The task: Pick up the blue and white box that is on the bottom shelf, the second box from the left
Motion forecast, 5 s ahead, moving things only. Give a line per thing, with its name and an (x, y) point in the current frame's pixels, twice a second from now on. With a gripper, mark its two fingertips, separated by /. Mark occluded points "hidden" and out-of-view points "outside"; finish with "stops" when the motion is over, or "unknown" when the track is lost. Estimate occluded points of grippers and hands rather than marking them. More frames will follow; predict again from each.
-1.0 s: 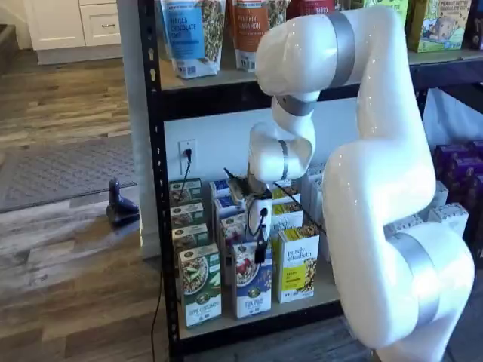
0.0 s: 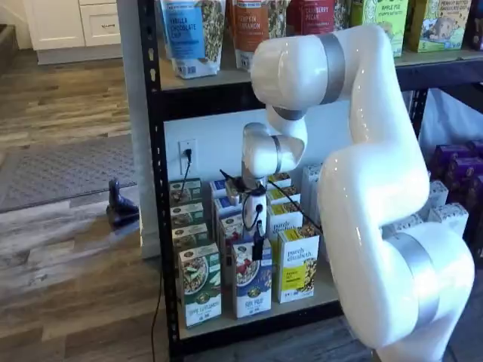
robot gripper: (257, 260)/(252, 246) (253, 257)/(248, 241) (251, 259)/(247, 243) (250, 266)/(246, 249) (250, 271)/(246, 255) (252, 273)/(248, 259) (253, 276)/(249, 263) (253, 276)/(250, 265) stops

